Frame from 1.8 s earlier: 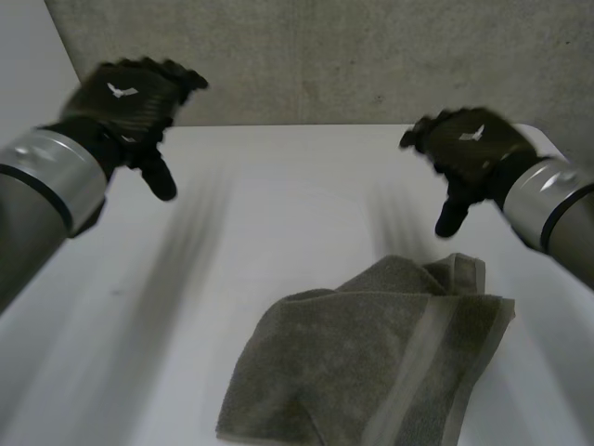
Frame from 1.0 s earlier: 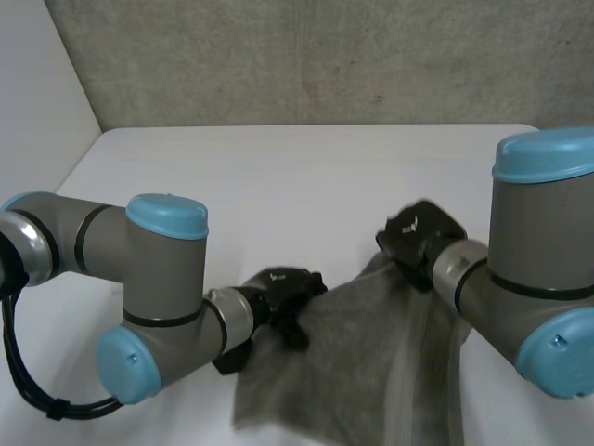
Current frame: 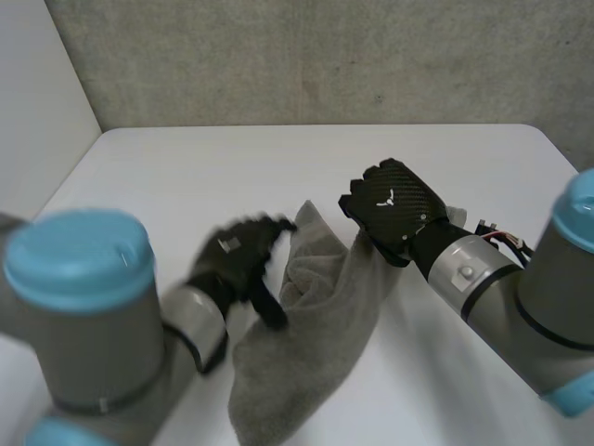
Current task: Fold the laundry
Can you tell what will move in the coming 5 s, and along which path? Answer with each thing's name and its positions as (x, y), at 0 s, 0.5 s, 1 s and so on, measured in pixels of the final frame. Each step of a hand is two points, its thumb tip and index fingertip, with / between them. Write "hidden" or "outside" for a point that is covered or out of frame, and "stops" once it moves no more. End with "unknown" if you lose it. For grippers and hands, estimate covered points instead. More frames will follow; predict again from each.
gray towel: (316, 319) (302, 322) (325, 311) (315, 305) (305, 298) (297, 293) (294, 296) (292, 299) (327, 276) (354, 261) (358, 268)
left robot hand: (280, 324)/(294, 228) (292, 268)/(339, 213) (306, 266)/(338, 228) (282, 286)/(312, 238) (257, 307)/(287, 249) (232, 325)/(262, 260) (206, 334)/(241, 272) (180, 344)/(219, 284) (203, 337)/(243, 275) (221, 328)/(259, 270) (200, 277)/(225, 240)
right robot hand: (375, 245)/(344, 206) (367, 223)/(337, 186) (381, 190)/(349, 151) (389, 228)/(352, 172) (398, 265)/(355, 194) (401, 297)/(354, 218) (377, 312)/(337, 253) (353, 326)/(320, 288) (393, 256)/(368, 226) (430, 210)/(411, 185) (443, 241)/(424, 220)

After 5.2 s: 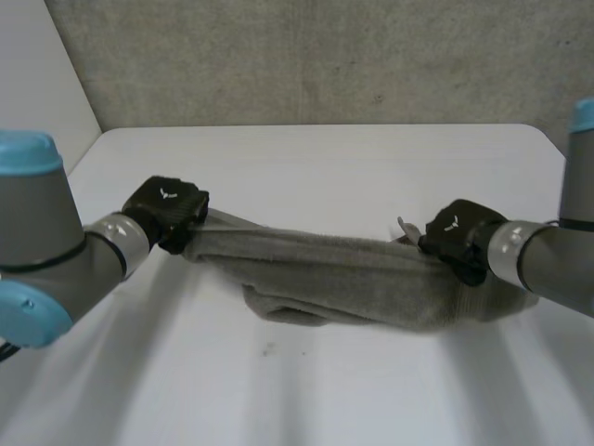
gray towel: (357, 274) (255, 51) (296, 228) (298, 264) (301, 262) (304, 262) (304, 260) (297, 253) (296, 256) (316, 250) (339, 255)
left robot hand: (184, 247)/(201, 219) outside (203, 274)/(218, 238) (206, 321)/(231, 280) (197, 292)/(220, 250) (183, 271)/(203, 230) (181, 260)/(202, 216) (183, 246)/(200, 209) (202, 301)/(220, 268) (209, 299)/(224, 268) (195, 287)/(213, 255)
right robot hand: (444, 264)/(423, 245) (466, 17)/(455, 2) (415, 248)/(393, 217) (456, 314)/(426, 265) (485, 330)/(462, 277) (470, 348)/(449, 291) (441, 362)/(419, 309) (452, 312)/(438, 280) (479, 289)/(466, 257) (528, 258)/(517, 229) (547, 258)/(530, 228)

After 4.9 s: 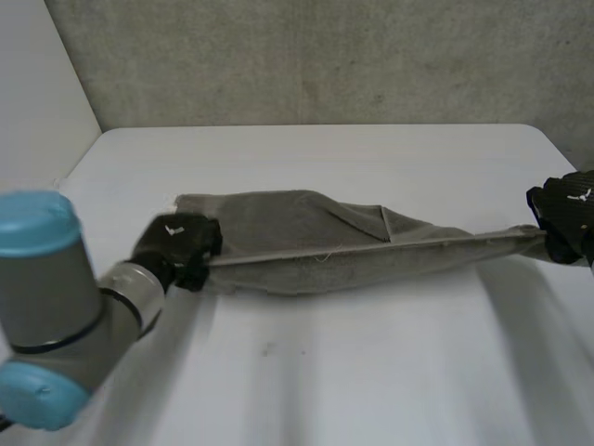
gray towel: (336, 245) (351, 294) (322, 138) (311, 203) (313, 282) (313, 260) (315, 266) (329, 267) (399, 274) (360, 276) (336, 277)
left robot hand: (200, 282)/(217, 249) (171, 308)/(195, 279) (166, 147)/(182, 114) (167, 257)/(184, 225) (185, 302)/(200, 274) (193, 221)/(206, 189) (187, 230)/(208, 169) (189, 258)/(214, 172) (187, 264)/(212, 177) (184, 262)/(209, 173) (221, 265)/(250, 174)
right robot hand: (550, 247)/(537, 216) (536, 299)/(502, 275) (505, 165)/(483, 130) (507, 232)/(480, 202) (476, 261)/(453, 236) (441, 212)/(425, 175) (461, 223)/(440, 158) (510, 281)/(491, 242) (591, 258)/(579, 222) (377, 273)/(359, 260) (307, 292)/(281, 261)

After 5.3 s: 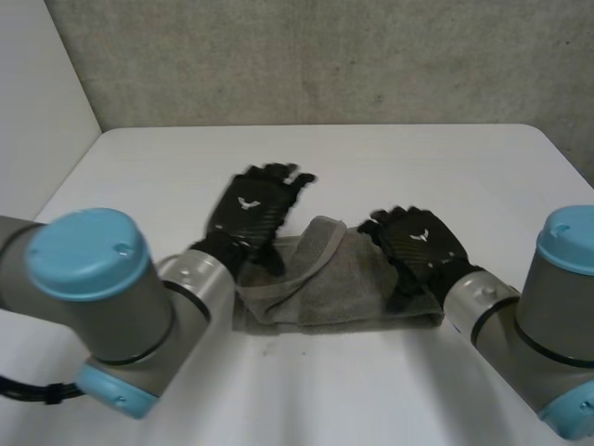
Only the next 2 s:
gray towel: (336, 277) (334, 277) (312, 278) (288, 282) (293, 287)
left robot hand: (278, 271)/(313, 178) (280, 294)/(311, 214) (214, 301)/(231, 219) (197, 278)/(212, 187) (247, 308)/(262, 224)
right robot hand: (394, 307)/(362, 229) (413, 319)/(386, 257) (346, 301)/(324, 278) (265, 308)/(225, 252) (316, 299)/(287, 224)

